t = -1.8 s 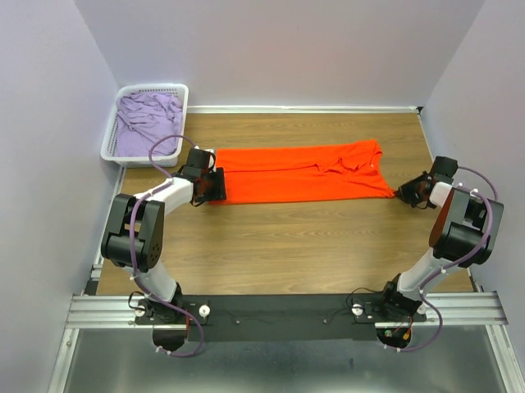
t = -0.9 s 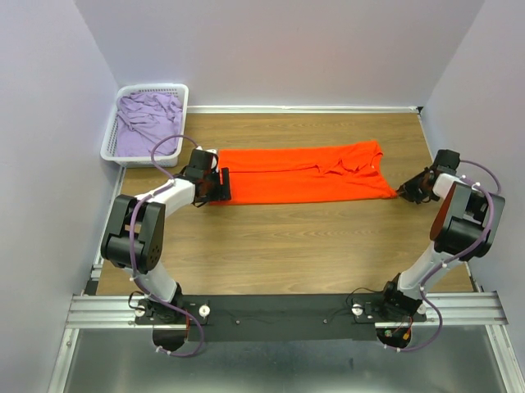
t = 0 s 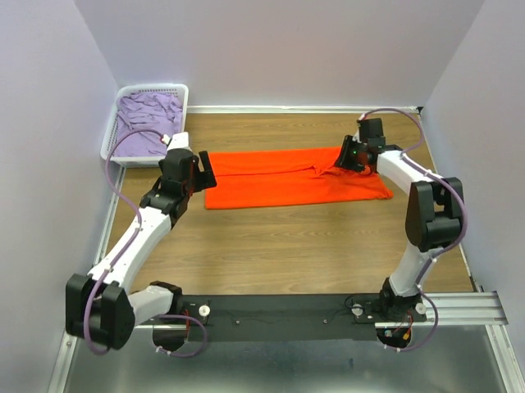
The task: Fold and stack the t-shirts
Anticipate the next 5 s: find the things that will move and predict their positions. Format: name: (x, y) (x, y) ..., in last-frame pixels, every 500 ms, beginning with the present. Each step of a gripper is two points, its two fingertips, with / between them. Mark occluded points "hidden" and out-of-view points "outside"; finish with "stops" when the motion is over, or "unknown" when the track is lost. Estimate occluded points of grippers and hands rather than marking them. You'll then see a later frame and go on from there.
robot's left gripper: (186, 177)/(211, 173) (174, 185)/(200, 180) (174, 181)/(199, 176) (175, 180)/(200, 176) (177, 181)/(202, 176) stops
robot's right gripper: (336, 164)/(343, 166) (329, 176)/(332, 177) (320, 162)/(325, 163) (319, 155)/(333, 155) (332, 156)/(347, 154) (338, 165)/(350, 162) (346, 153)/(348, 153) (349, 142)/(357, 139) (332, 135)/(341, 136) (315, 150)/(325, 152) (318, 153)/(325, 154)

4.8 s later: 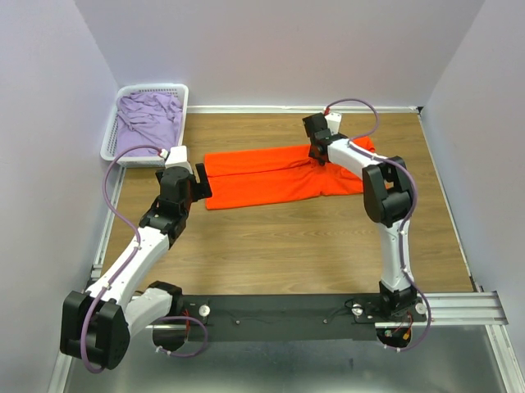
robot's left gripper: (181, 183)/(205, 179) (182, 183)/(206, 179) (182, 183)/(206, 180) (185, 184)/(209, 181) (214, 188)/(234, 188) (218, 197)/(238, 197) (214, 210)/(235, 210) stops
robot's right gripper: (318, 154)/(327, 156) (321, 150)/(322, 150) (318, 152)/(318, 152) (307, 152)/(314, 152) (373, 158)/(378, 162) (382, 189)/(385, 194) (393, 197)/(397, 203) (350, 150)/(356, 153) (341, 148)/(347, 149) (340, 145)/(340, 145) (336, 143)/(342, 144)

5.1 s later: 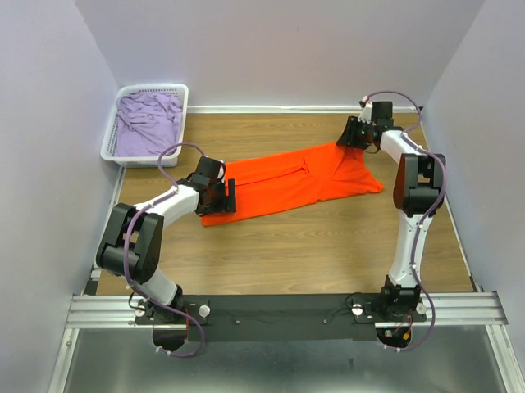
orange t-shirt: (291, 180) (290, 180) (287, 180) (294, 185) (304, 195) (308, 199) stops
robot's left gripper: (214, 210)/(235, 210) (220, 158)/(242, 158) (221, 176)/(241, 178) (243, 207)/(262, 209) (285, 246)/(303, 250) (258, 192)/(279, 191) (209, 191)/(230, 188) (205, 198)/(227, 195) stops
robot's right gripper: (337, 144)/(345, 145) (348, 153)/(357, 158) (348, 177)/(355, 182) (343, 145)/(351, 149) (326, 133)/(334, 136) (311, 144)/(320, 142) (288, 165)/(292, 163) (290, 160)/(294, 157) (293, 161)/(295, 159) (293, 162)/(293, 162) (293, 165)/(293, 165)

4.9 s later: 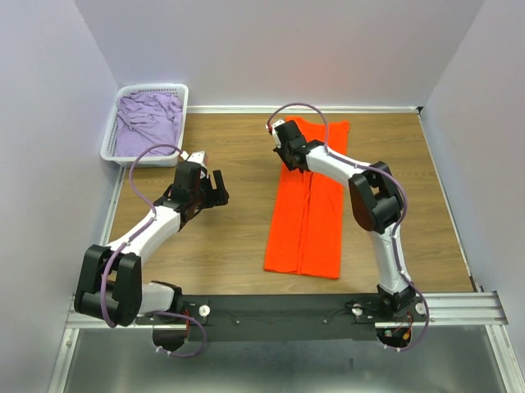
orange t-shirt: (308, 199) (308, 199) (308, 199) (308, 199) (308, 199) (308, 199) (308, 199) (309, 199) (310, 193) (312, 186) (312, 186)
robot's left gripper: (206, 197)/(227, 194) (206, 197)/(227, 195) (206, 198)/(227, 195) (206, 198)/(227, 195) (206, 198)/(227, 196) (206, 199)/(227, 196) (209, 200)/(230, 198) (223, 208)/(243, 208) (232, 213)/(253, 214) (244, 225)/(264, 227) (257, 250)/(278, 251)
robot's right gripper: (292, 163)/(292, 163) (293, 168)/(297, 165) (290, 164)/(295, 161) (294, 162)/(297, 159) (295, 161)/(295, 161) (294, 162)/(294, 162) (293, 170)/(295, 168) (314, 173)/(325, 171) (328, 164)/(339, 164) (337, 183)/(353, 186) (345, 243)/(358, 247)

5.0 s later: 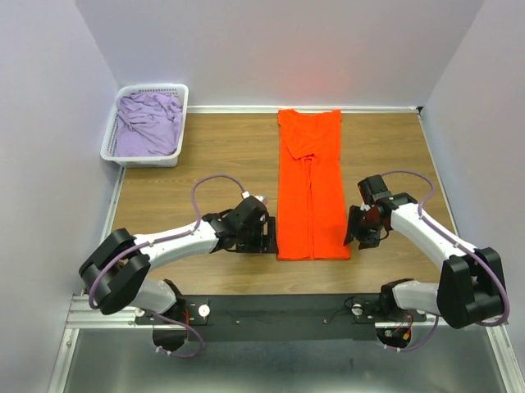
orange t-shirt: (312, 186) (312, 186) (312, 186) (312, 186) (312, 186) (312, 186) (309, 194) (305, 200) (304, 187) (304, 183) (304, 180)
robot's left gripper: (257, 250)/(278, 251) (264, 251)/(283, 252) (265, 249)/(284, 251) (271, 251)/(287, 253) (276, 256)/(287, 257) (274, 256)/(283, 257) (282, 261)/(282, 261) (274, 281)/(274, 281) (273, 210)/(273, 210) (269, 196)/(269, 196) (270, 182)/(270, 182)
robot's right gripper: (345, 243)/(358, 247) (344, 254)/(354, 258) (343, 257)/(350, 259) (344, 258)/(344, 258) (343, 258)/(343, 258) (342, 258)/(342, 258) (340, 259)/(340, 259) (335, 256)/(335, 256) (331, 207)/(331, 207) (331, 191)/(331, 191) (334, 181)/(334, 181)

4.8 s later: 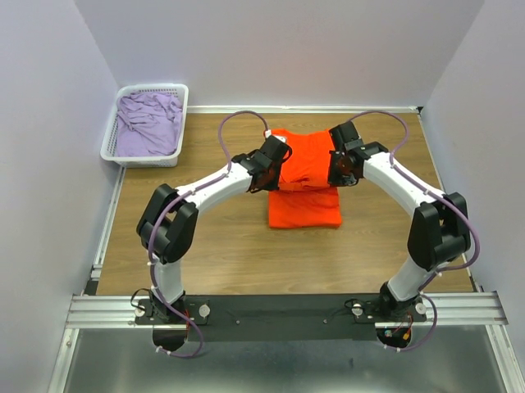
robot's left gripper: (270, 185)/(270, 185) (270, 182)/(270, 182) (259, 178)/(273, 181) (277, 194)/(284, 195) (278, 216)/(282, 217) (276, 218)/(279, 219) (273, 221)/(277, 221) (268, 224)/(272, 224) (273, 212)/(277, 213) (264, 226)/(268, 227) (254, 204)/(263, 205)
robot's right gripper: (333, 184)/(333, 184) (332, 179)/(332, 179) (331, 178)/(334, 179) (322, 178)/(323, 178) (316, 186)/(317, 186) (314, 161)/(316, 162) (291, 186)/(293, 187) (302, 168)/(307, 171) (311, 212)/(316, 214) (326, 223)/(331, 227) (322, 213)/(327, 216)

